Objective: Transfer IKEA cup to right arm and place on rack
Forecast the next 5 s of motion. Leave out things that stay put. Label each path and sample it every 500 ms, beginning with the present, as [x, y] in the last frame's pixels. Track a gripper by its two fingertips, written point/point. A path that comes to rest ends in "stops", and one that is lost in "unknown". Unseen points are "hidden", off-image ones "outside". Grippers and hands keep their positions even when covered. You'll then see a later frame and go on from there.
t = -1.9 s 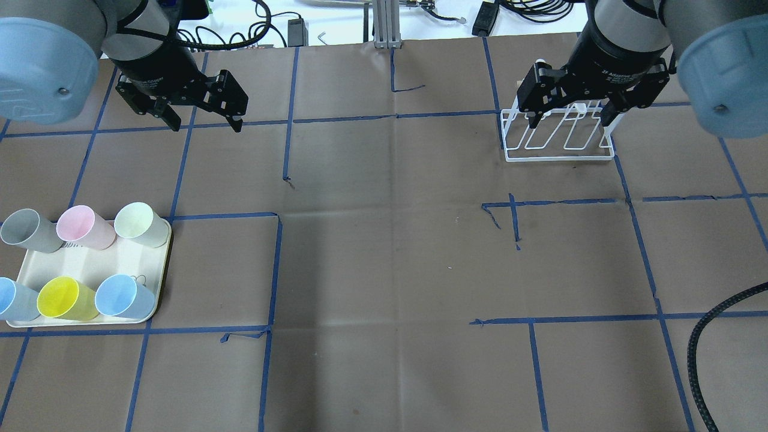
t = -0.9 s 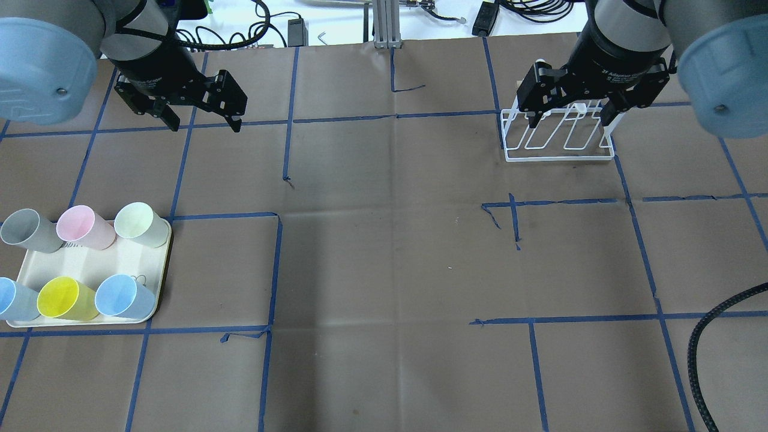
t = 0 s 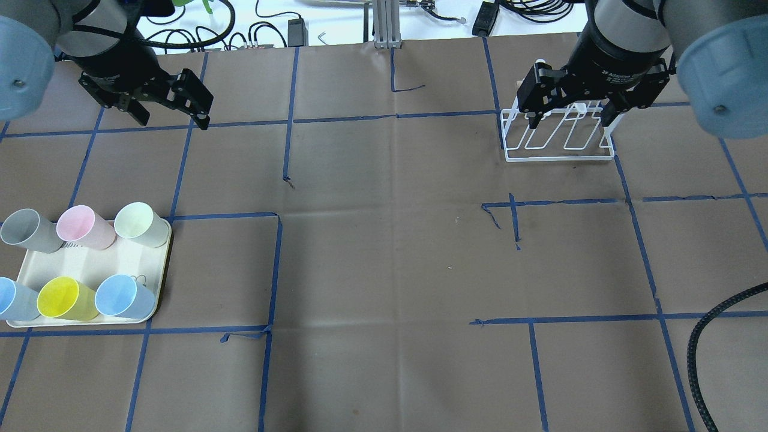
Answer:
pale whitish-green cup: [142, 224] [142, 224] [142, 224] [142, 224] [142, 224] [142, 224] [142, 224] [142, 224] [140, 223] [134, 219] [113, 196]
robot's left gripper: [147, 122]/[202, 126] [91, 139]/[145, 142] [65, 144]/[118, 146] [71, 160]/[123, 159] [96, 184]/[145, 181] [118, 208]/[164, 206] [129, 216]/[173, 215] [136, 213]/[178, 213] [133, 214]/[172, 214] [142, 220]/[154, 220] [130, 191]/[131, 191]
robot's right gripper: [533, 124]/[598, 123] [533, 124]/[599, 123] [533, 124]/[598, 123] [533, 124]/[598, 123] [533, 124]/[598, 123] [532, 124]/[598, 123] [531, 123]/[596, 122] [530, 112]/[594, 111] [528, 105]/[592, 104] [526, 102]/[590, 101] [509, 91]/[569, 96]

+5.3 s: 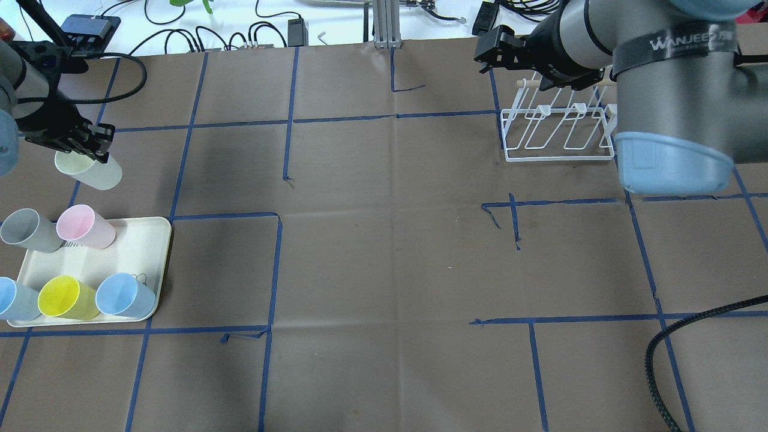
pale whitish-green cup: [89, 168] [100, 131] [156, 84] [219, 58] [287, 62] [326, 66] [339, 70] [346, 73] [354, 78] stops
robot's left gripper: [105, 160]/[106, 160] [111, 122]/[112, 122] [159, 78]/[160, 78] [220, 63]/[221, 64] [289, 76]/[290, 76] [329, 83]/[330, 84] [336, 87]/[336, 88] [346, 91]/[346, 92] [353, 96]/[353, 97] stops
robot's right gripper: [486, 69]/[540, 86] [465, 65]/[508, 100] [446, 74]/[475, 119] [421, 69]/[437, 118] [419, 75]/[431, 124] [419, 77]/[431, 124] [409, 82]/[413, 133] [383, 64]/[387, 115] [373, 57]/[378, 109] stops

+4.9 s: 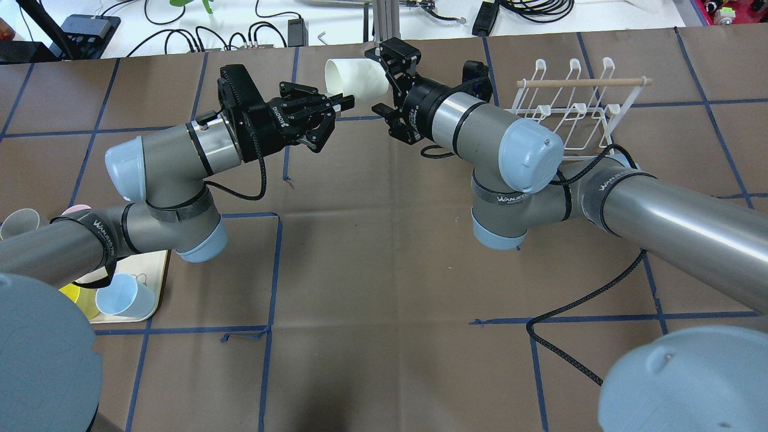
robot's left gripper: [353, 98]/[354, 99] [353, 99]/[354, 99] [354, 100]/[354, 100] [354, 100]/[354, 101] [354, 99]/[354, 100] [354, 99]/[354, 100] [354, 99]/[354, 100] [353, 99]/[354, 99] [349, 91]/[355, 100] [327, 77]/[352, 111] [283, 81]/[312, 112]
robot's right gripper: [370, 54]/[375, 104] [365, 55]/[371, 105] [359, 55]/[365, 105] [357, 58]/[363, 107] [359, 56]/[365, 105] [358, 52]/[364, 100] [356, 54]/[362, 97] stops

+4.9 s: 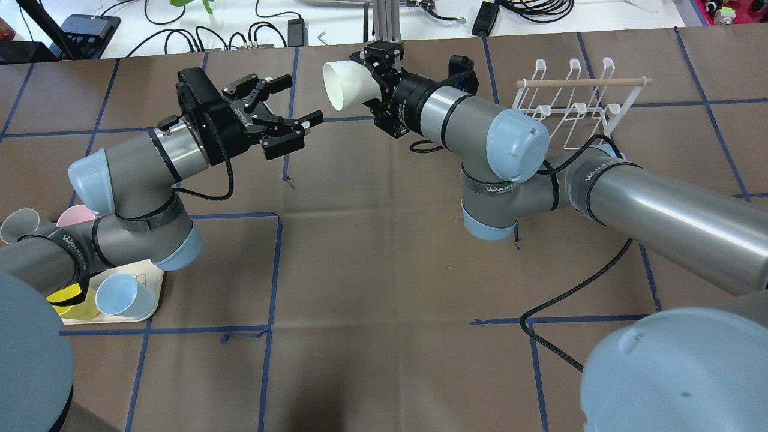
pale whitish-green cup: [354, 83] [370, 67] [418, 46] [493, 30] [541, 25] [557, 33] [554, 34] [545, 37] [539, 45] [537, 53] [536, 62]
robot's left gripper: [293, 80]/[322, 113] [253, 70]/[285, 91] [241, 56]/[279, 61] [234, 86]/[281, 84] [196, 132]/[250, 130] [183, 146]/[239, 145] [118, 163]/[174, 164] [69, 225]/[122, 226] [55, 275]/[111, 276] [63, 290]/[116, 289] [88, 290]/[137, 288]
robot's right gripper: [355, 57]/[360, 94] [367, 44]/[373, 81] [411, 16]/[426, 48] [483, 4]/[513, 16] [535, 1]/[570, 3] [549, 14]/[583, 14] [543, 15]/[576, 15] [533, 24]/[565, 23] [524, 37]/[555, 36] [524, 41]/[555, 40] [523, 47]/[556, 47]

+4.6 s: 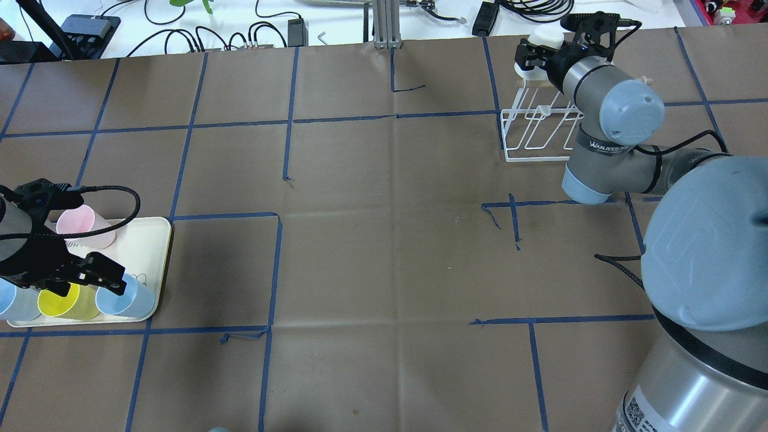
pale whitish-green cup: [536, 54] [535, 64] [534, 74] stops
light blue cup: [125, 296] [125, 296] [125, 296] [124, 297] [124, 298] [111, 290] [85, 248] [87, 196] [128, 131] [187, 83] [244, 63]
robot's left gripper: [70, 292]/[122, 290] [92, 290]/[139, 287] [109, 297]/[154, 295] [121, 299]/[164, 298] [130, 297]/[153, 296] [133, 290]/[135, 290] [109, 260]/[111, 260] [93, 195]/[94, 195] [146, 129]/[147, 129] [198, 81]/[199, 82] [253, 73]/[254, 74]
robot's right gripper: [524, 43]/[555, 42] [522, 48]/[558, 47] [521, 44]/[563, 44] [520, 19]/[566, 17] outside [489, 6]/[531, 25] [459, 15]/[485, 53] [460, 9]/[467, 59] stops

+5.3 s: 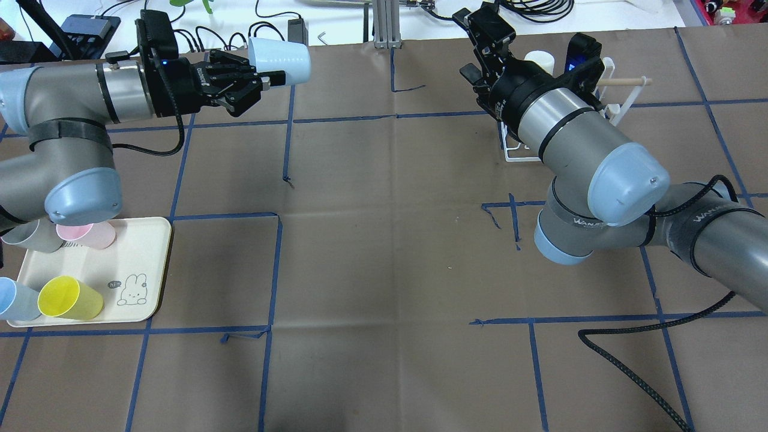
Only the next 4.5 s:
light blue cup: [278, 61] [316, 88] [335, 97] [346, 101] stops
robot's left gripper: [285, 76]/[285, 77] [323, 106]/[324, 107] [343, 112]/[344, 113] [355, 116]/[356, 118] stops
robot's right gripper: [459, 15]/[465, 65] [456, 28]/[457, 79] [432, 54]/[430, 106] [409, 72]/[406, 124] [402, 81]/[397, 132] [385, 76]/[383, 126] [376, 67]/[375, 118] [369, 69]/[368, 118] [360, 70]/[360, 119] [354, 73]/[355, 122]

